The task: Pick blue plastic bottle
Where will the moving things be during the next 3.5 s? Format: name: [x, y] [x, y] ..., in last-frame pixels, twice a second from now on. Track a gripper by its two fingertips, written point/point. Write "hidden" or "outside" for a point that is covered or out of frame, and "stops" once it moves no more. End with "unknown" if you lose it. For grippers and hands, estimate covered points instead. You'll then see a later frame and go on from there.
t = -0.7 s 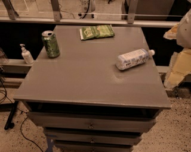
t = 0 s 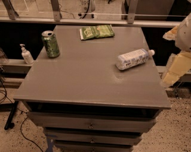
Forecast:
clear plastic bottle with blue label: [134, 59] [134, 59] [134, 59] [134, 59] [134, 59] [133, 58] [131, 60] [131, 50]
robot gripper: [163, 85]/[164, 36] [149, 76]/[154, 35] [140, 72]/[145, 36] [134, 71]/[137, 38] [130, 67]/[132, 44] [126, 63]/[127, 49] [124, 62]/[124, 50] [127, 52]/[126, 39]

